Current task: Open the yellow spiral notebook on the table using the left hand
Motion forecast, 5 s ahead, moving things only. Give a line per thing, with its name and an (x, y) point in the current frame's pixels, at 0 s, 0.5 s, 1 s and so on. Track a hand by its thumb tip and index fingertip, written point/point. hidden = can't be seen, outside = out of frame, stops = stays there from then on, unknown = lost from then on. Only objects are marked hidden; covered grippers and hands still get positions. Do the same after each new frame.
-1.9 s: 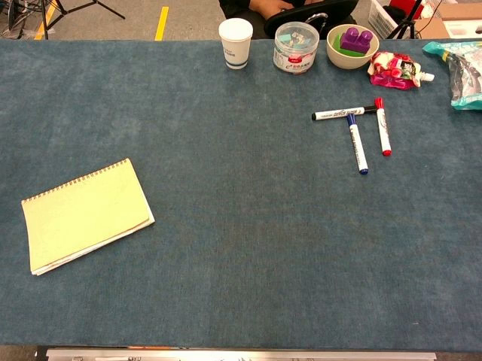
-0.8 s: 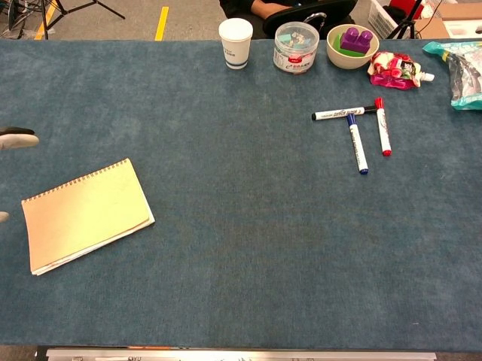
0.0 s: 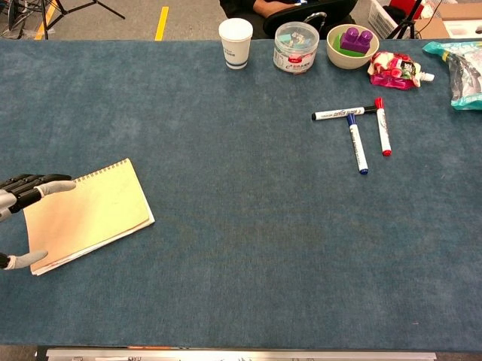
yellow spiral notebook: (86, 214) (86, 214) (86, 214) (85, 206) (88, 196) (90, 189) (91, 188) (91, 188) (97, 183) (126, 173) (130, 172)
left robot hand: (47, 253)/(75, 184) (62, 264)/(85, 199) (64, 267)/(86, 205) (52, 251)/(72, 191) (44, 220)/(67, 160) (35, 201)/(60, 143) (25, 213)/(51, 156) (29, 221)/(55, 165) (41, 205)/(67, 151) (70, 178)/(99, 128) (60, 164)/(77, 109)

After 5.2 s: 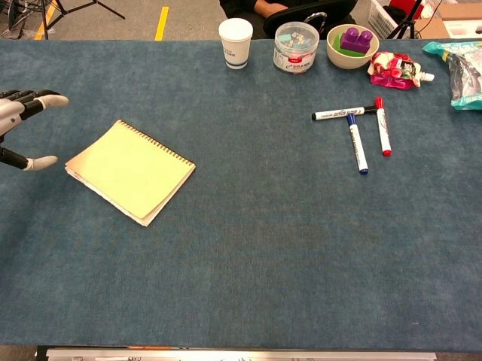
yellow spiral notebook: (131, 171) (131, 171) (131, 171) (131, 171) (132, 171) (128, 173) (111, 177) stops
left robot hand: (56, 159)/(68, 101) (109, 146)/(117, 113) (165, 157)/(170, 139) (187, 171)/(187, 154) (193, 180)/(190, 162) (184, 202)/(183, 181) (155, 225)/(160, 199) (127, 222)/(148, 185) (68, 191)/(117, 143) (54, 192)/(101, 147) (54, 203)/(102, 161)

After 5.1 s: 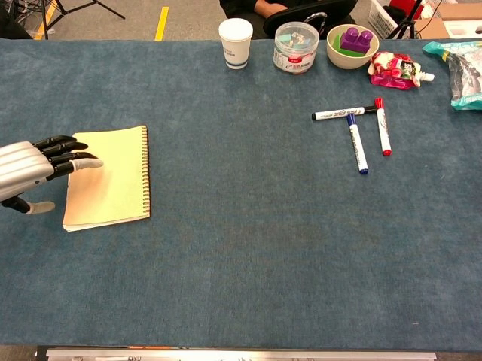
yellow spiral notebook: (108, 178) (109, 177) (114, 176) (117, 175) (117, 175) (121, 173) (129, 169) (132, 166) (128, 166) (80, 167) (74, 176)
left robot hand: (54, 205)/(102, 164) (68, 212)/(115, 170) (78, 209)/(126, 167) (73, 209)/(119, 166) (67, 214)/(113, 171) (82, 212)/(125, 168) (104, 199)/(144, 157) (114, 189)/(142, 170) (112, 185)/(127, 181) (52, 178)/(68, 177) (71, 189)/(84, 191)

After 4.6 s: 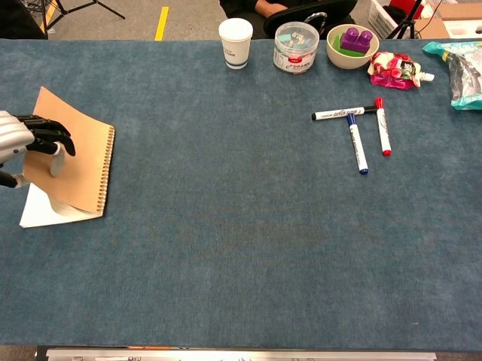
yellow spiral notebook: (68, 167) (75, 179) (85, 189) (104, 196) (121, 202) (130, 203) (136, 206) stops
left robot hand: (38, 177)/(54, 175) (79, 192)/(91, 194) (121, 207)/(130, 212) (158, 217)/(177, 220) (175, 226)/(221, 223) (191, 226)/(243, 220) (193, 232)/(255, 222) (198, 239)/(262, 234) (170, 222)/(236, 194) (143, 215)/(199, 185) (156, 227)/(206, 198)

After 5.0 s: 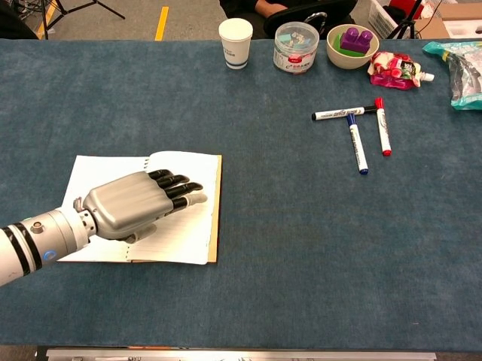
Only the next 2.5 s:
left robot hand: (156, 227)/(206, 198) (154, 228)/(200, 197) (155, 231)/(202, 200) (155, 232)/(202, 199) (134, 212)/(179, 171) (104, 183)/(147, 135)

